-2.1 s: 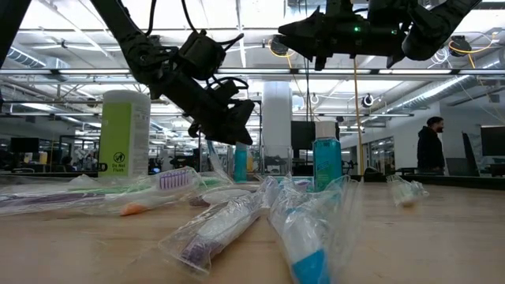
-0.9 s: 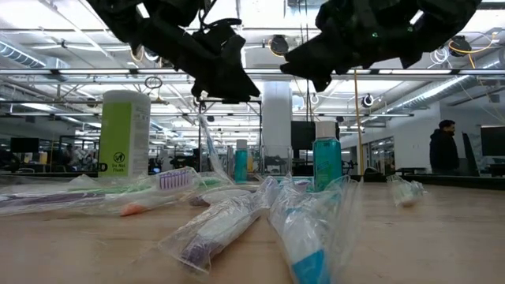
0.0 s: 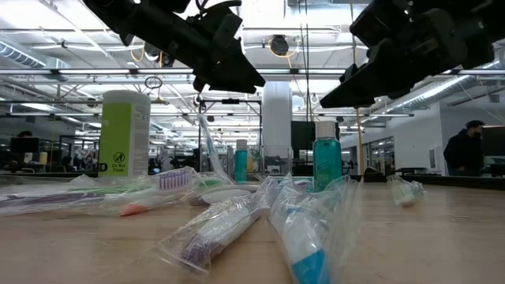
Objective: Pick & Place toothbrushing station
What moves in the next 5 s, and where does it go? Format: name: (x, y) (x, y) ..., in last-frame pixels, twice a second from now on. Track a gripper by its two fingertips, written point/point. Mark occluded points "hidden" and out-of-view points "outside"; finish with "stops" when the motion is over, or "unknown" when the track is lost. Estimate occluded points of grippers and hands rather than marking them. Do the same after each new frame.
small blue mouthwash bottle: (327, 158) (327, 158) (327, 158) (327, 158) (327, 158) (326, 158) (322, 153) (307, 125) (289, 94) (280, 94) (270, 103)
robot's right gripper: (330, 100)/(322, 106) (336, 105)/(328, 111) (335, 108)/(323, 116) (333, 121)/(322, 127) (326, 134)/(315, 138) (324, 132)/(316, 135) (318, 133)/(315, 134) (307, 96)/(305, 100) (286, 70)/(286, 74) (281, 68)/(281, 72) (266, 87)/(267, 90)

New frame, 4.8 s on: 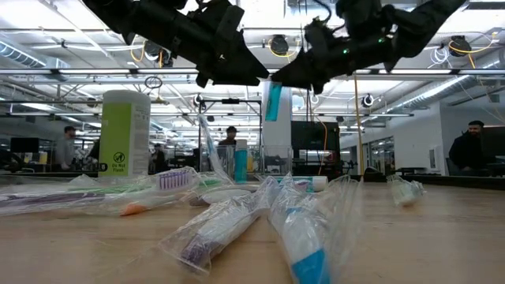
small blue mouthwash bottle: (274, 98) (265, 111) (265, 116) (259, 126) (257, 139) (257, 140) (257, 141) (256, 150) (257, 157) stops
robot's right gripper: (274, 79)/(275, 82) (265, 93)/(267, 96) (267, 95)/(269, 97) (258, 104)/(260, 106) (256, 120)/(259, 122) (257, 121)/(259, 123) (257, 122)/(259, 124) (255, 134)/(257, 136) (256, 137)/(259, 139) (255, 134)/(257, 137) (251, 119)/(253, 122)

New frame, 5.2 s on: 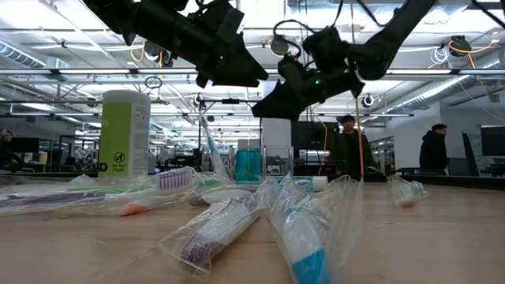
wrapped pale green toothbrush: (406, 192) (406, 192) (406, 192) (406, 192) (407, 192) (412, 192) (402, 180) (374, 146) (340, 103) (313, 80) (293, 86)
robot's right gripper: (255, 110)/(257, 114) (293, 105)/(292, 110) (342, 127)/(336, 132) (412, 149)/(397, 152) (427, 185)/(409, 185) (418, 196)/(403, 194) (410, 191)/(409, 191) (375, 139)/(374, 139) (336, 96)/(335, 96) (305, 66)/(305, 67) (281, 74)/(281, 74)

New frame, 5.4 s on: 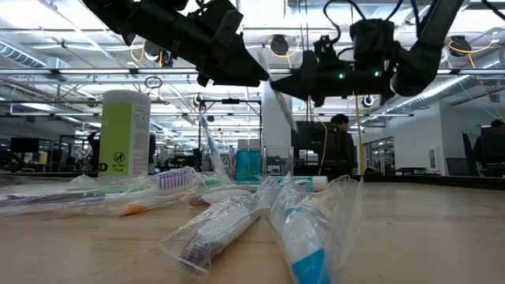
wrapped pale green toothbrush: (278, 92) (271, 106) (265, 120) (265, 129) (267, 133) (271, 135) (270, 139) (266, 144) stops
robot's right gripper: (274, 86)/(274, 86) (264, 100)/(264, 101) (261, 114)/(261, 114) (261, 119)/(262, 119) (265, 125)/(265, 125) (269, 130)/(270, 130) (270, 128)/(271, 129) (269, 124)/(272, 126) (269, 102)/(273, 105) (283, 96)/(283, 100) (307, 107)/(302, 111)

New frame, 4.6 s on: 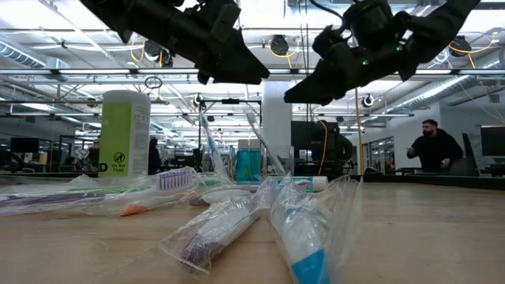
wrapped orange toothbrush: (162, 199) (162, 199) (162, 199) (162, 199) (162, 199) (173, 192) (186, 174) (193, 111) (211, 81) (223, 87) (223, 85)
wrapped bright green toothbrush: (126, 189) (126, 189) (126, 189) (126, 189) (126, 189) (109, 189) (97, 192) stops
robot's left gripper: (261, 80)/(268, 74) (257, 93)/(263, 80) (242, 142)/(251, 131) (201, 154)/(213, 153) (184, 185)/(201, 186) (187, 196)/(196, 197) (200, 172)/(201, 172) (221, 85)/(221, 85) (226, 63)/(227, 63) (243, 66)/(243, 66) (232, 61)/(232, 61)
robot's right gripper: (287, 95)/(286, 99) (310, 107)/(304, 111) (313, 105)/(306, 109) (314, 106)/(307, 110) (315, 105)/(308, 109) (316, 104)/(308, 108) (315, 103)/(307, 107) (315, 103)/(307, 107) (313, 101)/(306, 106) (311, 97)/(303, 102) (310, 96)/(303, 100)

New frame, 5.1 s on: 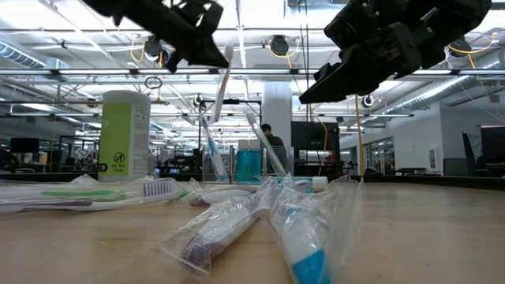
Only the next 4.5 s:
wrapped orange toothbrush: (223, 84) (218, 97) (225, 112) (227, 124) (226, 133) (226, 136) (226, 141) (228, 146) stops
robot's left gripper: (229, 66)/(229, 66) (221, 78)/(221, 78) (230, 95)/(230, 95) (228, 102)/(228, 102) (230, 117)/(230, 117) (231, 118)/(233, 117) (231, 120)/(232, 120) (224, 124)/(234, 120) (217, 112)/(227, 107) (195, 128)/(204, 122)

